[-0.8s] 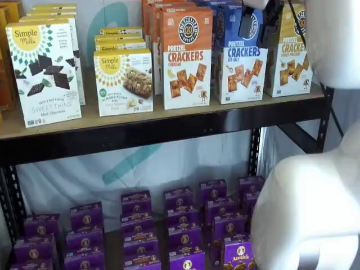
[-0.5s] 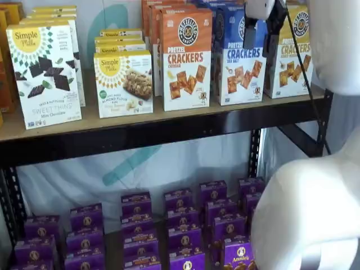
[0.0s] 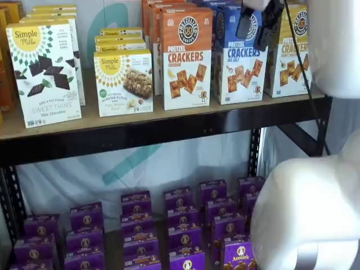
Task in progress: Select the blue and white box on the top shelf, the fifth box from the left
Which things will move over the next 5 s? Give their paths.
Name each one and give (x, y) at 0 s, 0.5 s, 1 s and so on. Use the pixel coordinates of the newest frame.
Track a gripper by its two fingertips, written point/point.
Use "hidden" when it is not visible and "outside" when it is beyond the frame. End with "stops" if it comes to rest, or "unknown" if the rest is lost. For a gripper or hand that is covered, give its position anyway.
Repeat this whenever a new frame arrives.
robot gripper: (241, 37)/(259, 49) (237, 21)/(252, 36) (233, 7)/(245, 24) (232, 1)/(242, 18) (232, 1)/(239, 16) (233, 3)/(239, 18) (234, 6)/(239, 20) (235, 9)/(240, 23) (238, 13)/(243, 27) (239, 18)/(244, 31) (240, 21)/(245, 33)

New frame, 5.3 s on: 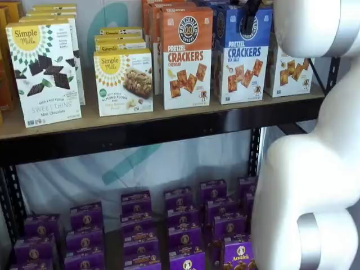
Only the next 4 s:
blue and white pretzel crackers box: (242, 54) (242, 54) (243, 54) (243, 55) (244, 54) (245, 53) (248, 55) (251, 57) (254, 58)
robot gripper: (241, 23)/(246, 34) (241, 25)/(246, 36) (241, 27)/(246, 38) (242, 29)/(246, 38) (243, 31)/(247, 38) (243, 29)/(248, 35) (247, 29)/(252, 35) (251, 29)/(256, 36) (254, 30)/(259, 37)

